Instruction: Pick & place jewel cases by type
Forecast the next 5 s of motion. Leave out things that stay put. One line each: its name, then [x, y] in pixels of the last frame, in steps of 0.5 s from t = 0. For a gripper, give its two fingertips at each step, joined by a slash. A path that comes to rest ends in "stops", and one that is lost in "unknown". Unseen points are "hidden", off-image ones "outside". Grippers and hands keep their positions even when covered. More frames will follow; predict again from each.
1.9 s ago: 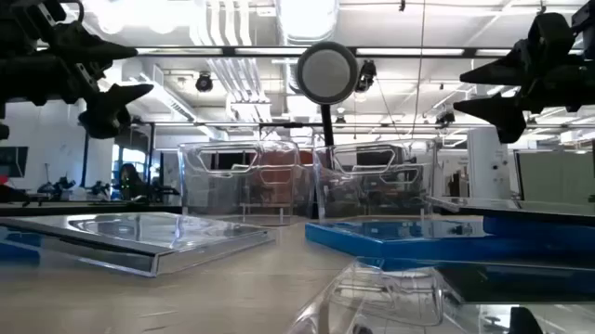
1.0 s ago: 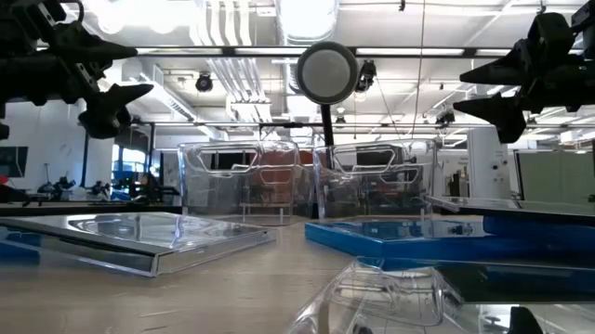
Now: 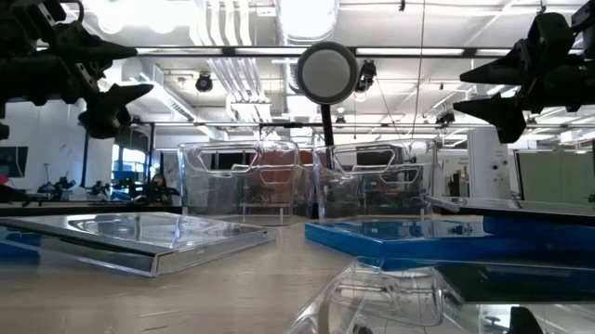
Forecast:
robot's left gripper: [147, 91]/[133, 61] [147, 91]/[133, 61] [147, 91]/[133, 61] [157, 76]/[151, 47] [157, 89]/[154, 62] [157, 89]/[154, 62] [157, 89]/[155, 62] [139, 112]/[144, 80] [76, 160]/[96, 140] [138, 161]/[153, 134] [129, 171]/[143, 142]
robot's right gripper: [458, 81]/[452, 106] [456, 83]/[452, 106] [458, 47]/[453, 78] [422, 35]/[420, 68] [390, 111]/[407, 135] [368, 84]/[382, 108] [388, 100]/[405, 126] [432, 121]/[449, 139] [454, 129]/[472, 145] [518, 143]/[537, 157] [532, 158]/[531, 176]

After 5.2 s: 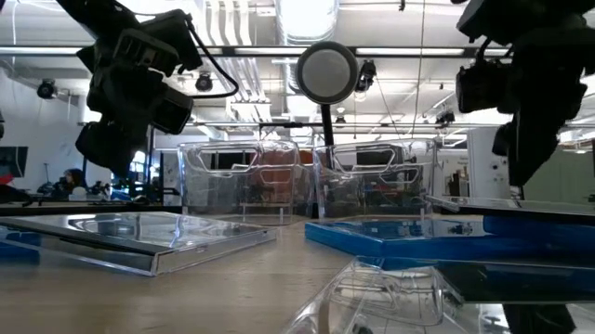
clear jewel case with black tray: [530, 208] [530, 207] [532, 206] [532, 208] [531, 205] [527, 194] [523, 182] [528, 178] [527, 117] [469, 131] [400, 178]
translucent blue case: [437, 239] [437, 239] [437, 239] [437, 239] [438, 239] [441, 236] [444, 233] [447, 231] stops
clear plastic bin: [375, 182] [375, 182] [375, 182] [375, 182] [375, 182] [375, 182] [375, 182] [375, 182] [375, 182] [384, 182] [396, 182]
robot's left gripper: [126, 170]/[139, 140] [132, 158]/[147, 129] [252, 26]/outside [279, 97]/[297, 48] [375, 131]/[423, 88] [479, 197]/[573, 151] [452, 223]/[521, 194] [429, 219]/[490, 197] [408, 226]/[478, 203] [380, 176]/[453, 148] [384, 171]/[452, 142]
robot's right gripper: [523, 166]/[516, 186] [529, 187]/[515, 208] [572, 210]/[550, 233] [541, 182]/[522, 209] [546, 202]/[524, 225] [560, 202]/[532, 228] [517, 155]/[492, 189] [578, 145]/[556, 178] [586, 99]/[585, 100] [425, 82]/[425, 82] [405, 158]/[404, 159]

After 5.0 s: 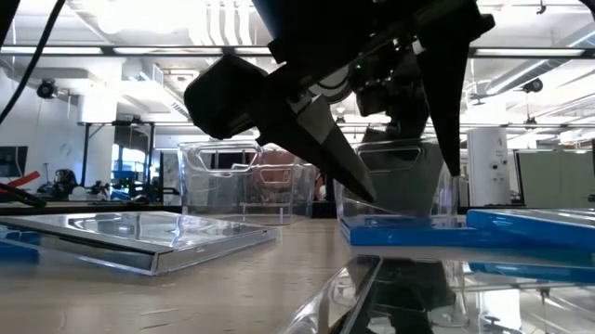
clear jewel case with black tray: [400, 178] [396, 191] [396, 214] stops
translucent blue case: [542, 227] [542, 227] [542, 227] [542, 227] [545, 221] [555, 182] [512, 124] [351, 120] [253, 88] [251, 107] [272, 143]
clear jewel case: [456, 304] [456, 304] [456, 304] [456, 304] [445, 305] [404, 307] stops
clear plastic bin: [244, 182] [244, 182] [244, 182] [244, 182] [244, 182] [244, 182] [243, 182] [238, 184] [234, 186] [238, 185] [263, 181]
robot's left gripper: [384, 171]/[452, 142] [378, 172]/[445, 147] [422, 185]/[488, 167] [459, 208]/[525, 187] [485, 226]/[559, 198] [455, 233]/[521, 214] [320, 106]/[359, 89] [175, 18]/outside [88, 62]/[121, 51] [84, 72]/[116, 63] [82, 75]/[116, 63]
robot's right gripper: [405, 158]/[404, 159] [417, 126]/[416, 133] [566, 133]/[575, 152] outside outside outside [565, 9]/[563, 17] [323, 63]/[325, 66] [265, 34]/[267, 37] [261, 96]/[263, 96] [289, 97]/[289, 98]

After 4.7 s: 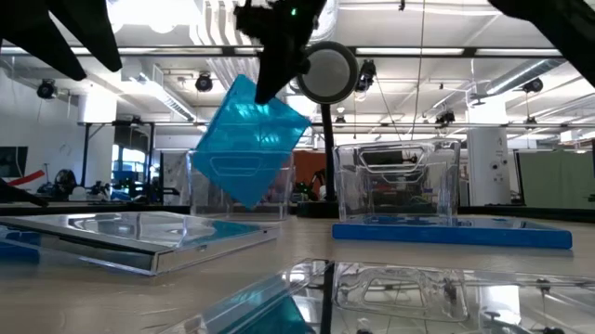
translucent blue case: [250, 140] [287, 146] [279, 175] [276, 187] [274, 187] [255, 181] [252, 195] [262, 219] [250, 218] [218, 216] [218, 216]
clear plastic bin: [241, 185] [278, 178] [278, 178] [278, 178] [278, 178] [270, 178] [264, 178] [263, 178] [249, 179] [218, 181] [218, 181]
robot's left gripper: [81, 74]/[114, 64] [84, 74]/[117, 62] [84, 74]/[118, 62] [83, 74]/[117, 62] [81, 75]/[115, 63] [77, 77]/[111, 66] [77, 77]/[111, 66] [80, 89]/[113, 80] [60, 84]/[92, 74] [42, 102]/[79, 95] [64, 167]/[97, 166]
robot's right gripper: [260, 98]/[261, 99] [294, 99]/[294, 101] [261, 95]/[264, 90] [297, 92]/[306, 87] [333, 153]/[346, 152] [274, 146]/[288, 151] [298, 160]/[309, 159] [341, 79]/[347, 101] [223, 149]/[245, 165] [293, 105]/[302, 112] [361, 94]/[368, 99]

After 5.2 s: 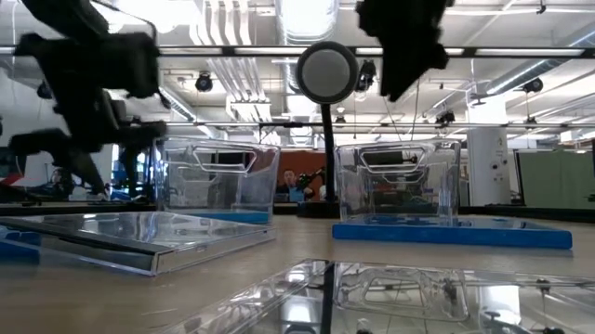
clear jewel case with black tray: [396, 214] [400, 215] [406, 216] stops
translucent blue case: [218, 216] [227, 216] [232, 216] stops
clear jewel case with black tray: [132, 238] [132, 238] [132, 238] [132, 238] [132, 238] [140, 244] [155, 249] [149, 250] [125, 223] [202, 247] [202, 247]
clear plastic bin: [218, 181] [226, 181] [232, 182] stops
clear plastic bin: [396, 182] [400, 182] [407, 183] stops
robot's left gripper: [103, 189]/[132, 184] [167, 169]/[189, 163] [199, 98]/[216, 87] [191, 86]/[209, 67] [120, 124]/[134, 87] [73, 221]/[72, 209] [98, 230]/[110, 218] [112, 236]/[127, 215] [82, 245]/[82, 227] [75, 245]/[72, 222] [92, 231]/[88, 196]
robot's right gripper: [383, 94]/[390, 99] [467, 113]/[476, 118] [430, 146]/[434, 150] [474, 118]/[480, 118] [551, 102]/[558, 129] [473, 129]/[505, 175] [325, 197]/[379, 244] [216, 205]/[270, 250] [200, 143]/[245, 186] [223, 90]/[262, 129] [298, 203]/[352, 239]

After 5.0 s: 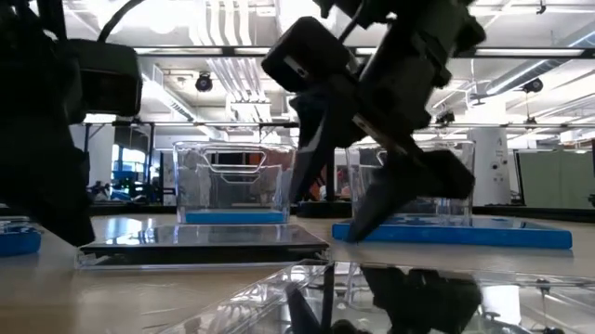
clear jewel case with black tray: [202, 247] [205, 247] [175, 177] [194, 177] [181, 150] [168, 123] [192, 103] [364, 110] [400, 140] [403, 176] [405, 212]
robot's left gripper: [92, 231]/[88, 196] [127, 276]/[129, 248] [99, 296]/[83, 272] [140, 272]/[136, 245] [136, 273]/[132, 245] [116, 247]/[114, 216] [69, 190]/[70, 161] [104, 167]/[115, 138] [101, 163]/[109, 133] [106, 161]/[111, 133] [128, 160]/[117, 117]
robot's right gripper: [298, 203]/[352, 239] [271, 224]/[326, 265] [222, 44]/[257, 108] [198, 96]/[238, 158] [215, 143]/[230, 160] [219, 146]/[222, 149] [253, 52]/[256, 55] [412, 75]/[415, 77] [397, 159]/[410, 162] [439, 102]/[453, 104] outside

